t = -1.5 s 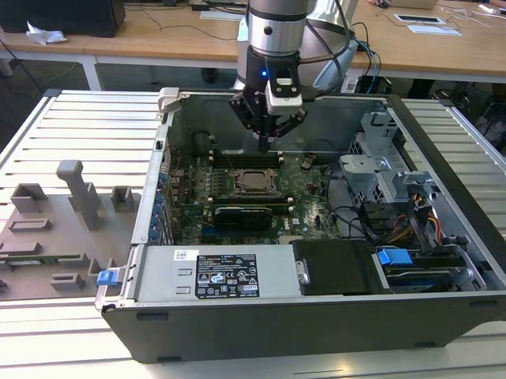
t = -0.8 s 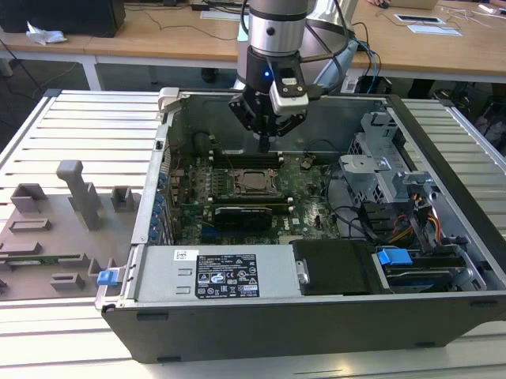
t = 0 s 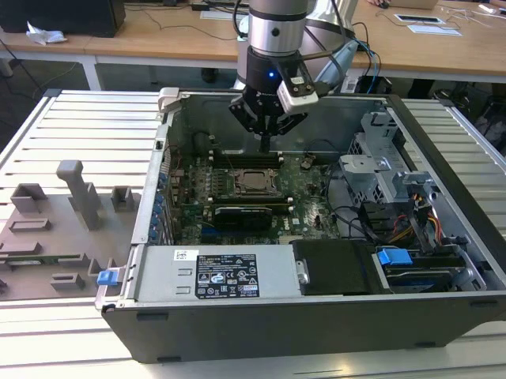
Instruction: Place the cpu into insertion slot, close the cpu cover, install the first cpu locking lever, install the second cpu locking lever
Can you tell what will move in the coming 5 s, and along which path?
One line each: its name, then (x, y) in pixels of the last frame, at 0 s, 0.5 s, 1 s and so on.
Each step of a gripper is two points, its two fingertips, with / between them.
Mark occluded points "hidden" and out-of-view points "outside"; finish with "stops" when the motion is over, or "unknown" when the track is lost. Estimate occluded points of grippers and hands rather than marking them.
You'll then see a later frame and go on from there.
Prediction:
gripper: (265, 151)/(265, 151) (265, 151)/(265, 151) (265, 149)/(265, 149) (265, 149)/(265, 149) (265, 149)/(265, 149) (265, 149)/(265, 149) (265, 149)/(264, 149) (254, 149)/(253, 149) (247, 149)/(246, 149) (240, 149)/(240, 149) (234, 149)/(234, 149)

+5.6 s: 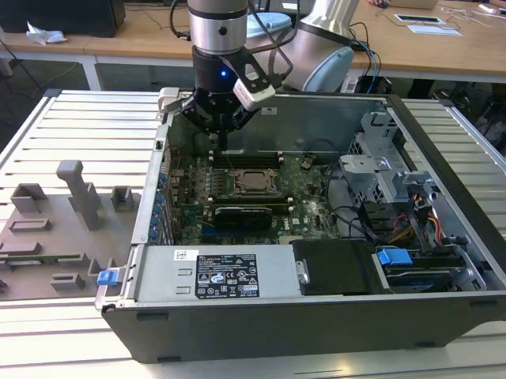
gripper: (224, 149)/(223, 149) (218, 149)/(218, 149) (213, 149)/(212, 149) (209, 149)/(208, 149) (205, 149)/(204, 149) (200, 149)/(200, 149) (196, 149)/(196, 149) (194, 149)/(194, 149) (198, 149)/(198, 149) (203, 150)/(203, 150) (205, 149)/(204, 149)

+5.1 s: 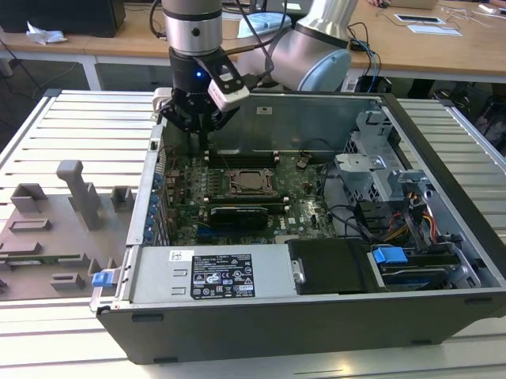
gripper: (205, 149)/(204, 149) (205, 147)/(204, 147) (205, 148)/(204, 148) (205, 150)/(204, 150) (205, 152)/(205, 152) (205, 154)/(205, 154) (205, 156)/(205, 156) (207, 156)/(207, 156) (211, 152)/(210, 152) (218, 151)/(218, 151) (226, 151)/(225, 152)

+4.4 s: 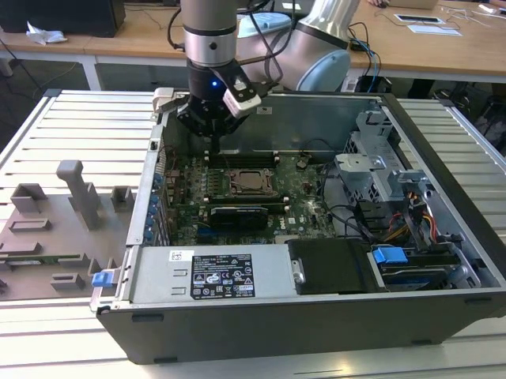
thin metal CPU locking lever: (225, 158) (229, 157) (237, 159) (247, 163) (247, 163) (247, 163) (247, 163) (248, 165) (248, 168) stops
gripper: (216, 151)/(216, 151) (224, 151)/(224, 151) (229, 153)/(228, 153) (229, 152)/(228, 152) (232, 155)/(231, 155) (237, 158)/(237, 158) (241, 162)/(241, 162) (245, 164)/(245, 164) (250, 166)/(250, 166) (254, 168)/(254, 168) (256, 169)/(255, 169)

